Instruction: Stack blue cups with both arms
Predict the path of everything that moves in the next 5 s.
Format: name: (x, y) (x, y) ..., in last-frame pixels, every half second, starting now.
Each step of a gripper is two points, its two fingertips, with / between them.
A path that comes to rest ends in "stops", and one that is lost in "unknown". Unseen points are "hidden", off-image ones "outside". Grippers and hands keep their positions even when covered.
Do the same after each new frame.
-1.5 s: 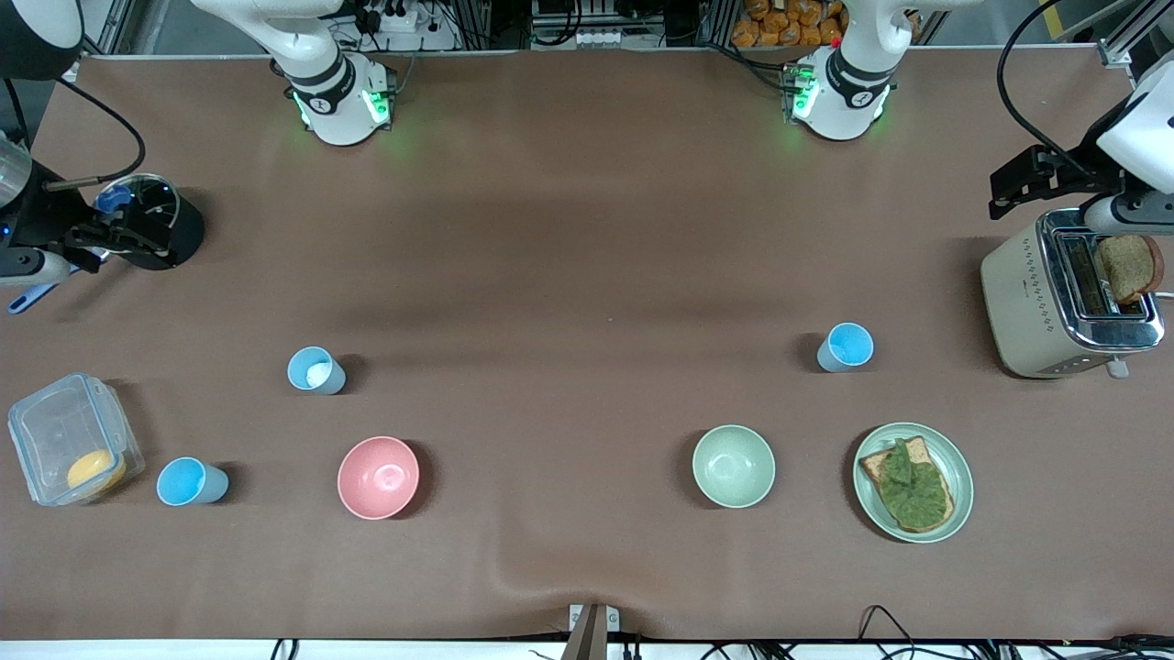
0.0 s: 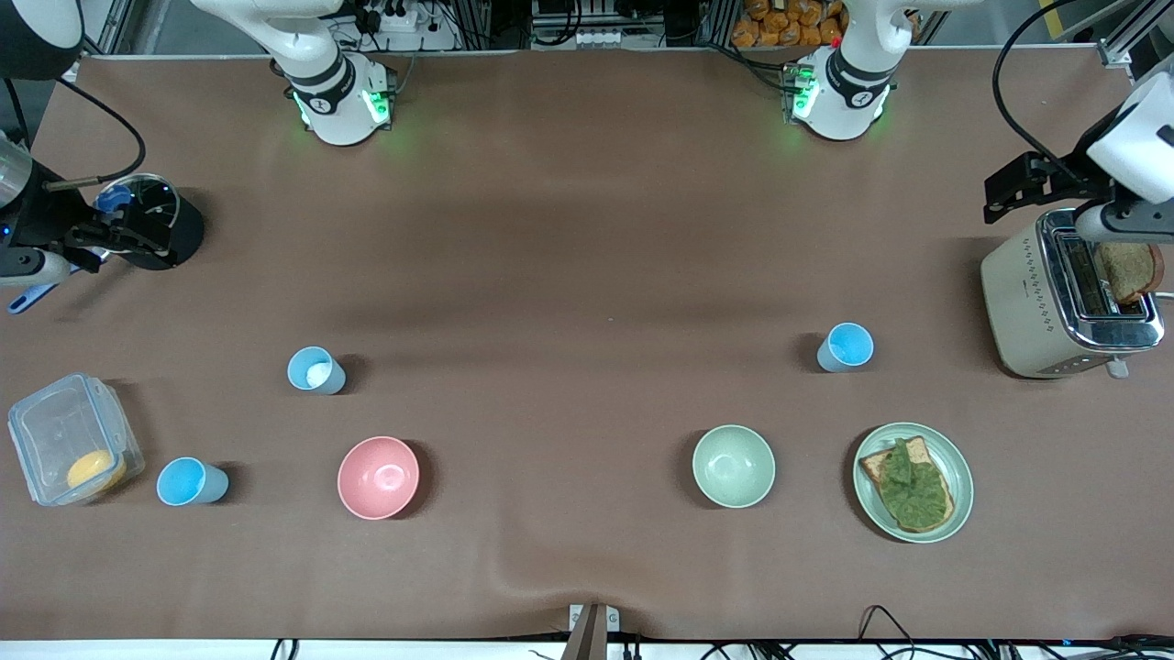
robot's left gripper: (989, 218)/(1071, 221) (967, 230)/(1045, 234) (932, 234)/(1001, 237) (914, 256)/(976, 258) (892, 281)/(949, 283) (874, 307)/(928, 309) (862, 331)/(914, 332) (861, 340)/(912, 341) (854, 342)/(904, 343) (863, 346)/(885, 346) (868, 349)/(871, 349)
robot's right gripper: (102, 266)/(173, 261) (117, 264)/(186, 258) (219, 292)/(283, 283) (281, 335)/(341, 331) (296, 361)/(351, 356) (312, 371)/(348, 367) (332, 372)/(333, 372) (349, 366)/(351, 365) (459, 329)/(461, 329) (557, 301)/(558, 301) (586, 310)/(588, 310)

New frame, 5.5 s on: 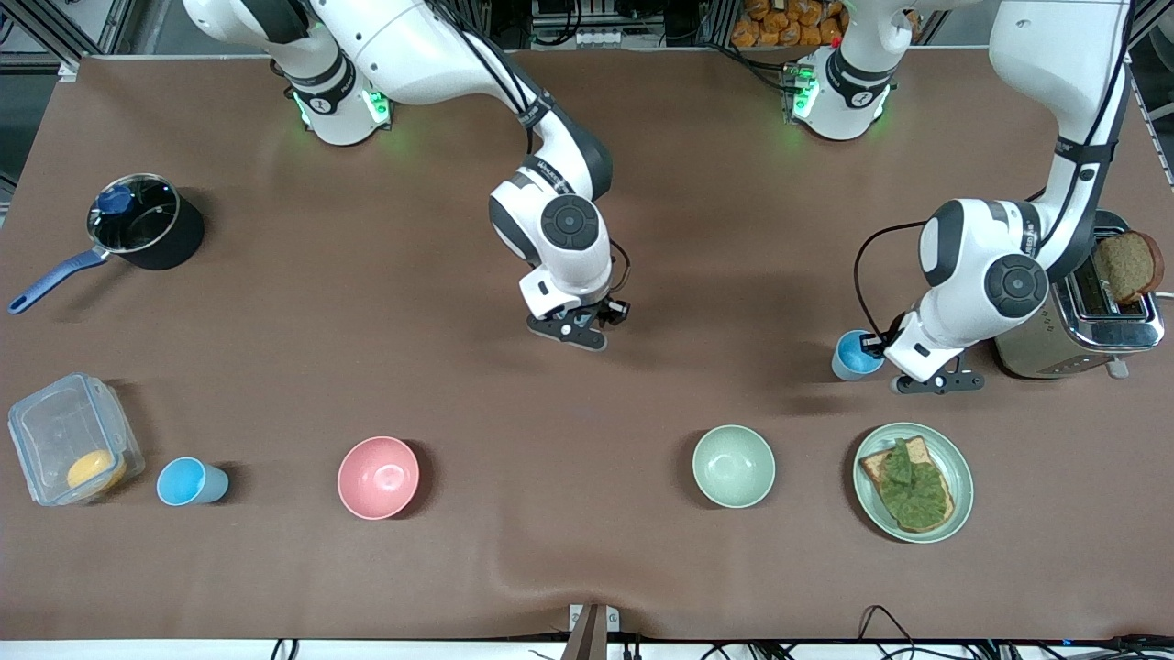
bright blue cup: (857, 356) (850, 361) (793, 344) (724, 314) (667, 290) (610, 281) (581, 286) (575, 292) stops
robot's left gripper: (877, 355)/(880, 355) (874, 359)/(876, 358) (813, 339)/(815, 338) (740, 307)/(743, 307) (685, 279)/(687, 278) (623, 267)/(626, 266) (594, 272)/(597, 271) (588, 274)/(590, 273) (578, 283)/(598, 273) (589, 310)/(634, 285) (696, 343)/(745, 317)
robot's right gripper: (578, 316)/(600, 322) (460, 330)/(517, 341) (264, 350)/(328, 346) (162, 303)/(231, 294) (172, 321)/(239, 314) (109, 288)/(180, 279) (102, 268)/(172, 261) (91, 262)/(161, 256) stops

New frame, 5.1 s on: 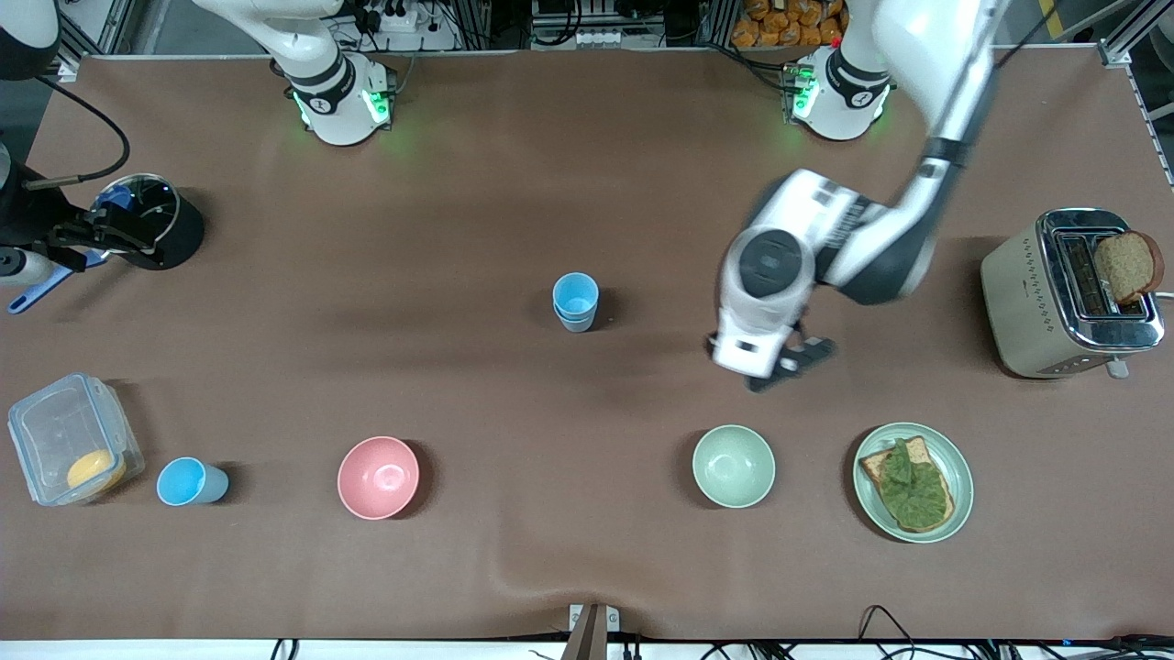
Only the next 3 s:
robot's left gripper: (729, 352)/(778, 326) (822, 350)/(876, 329) (865, 310)/(921, 298) (904, 269)/(966, 261) (943, 223)/(1014, 215) (967, 201)/(1044, 192) (978, 205)/(1056, 196)

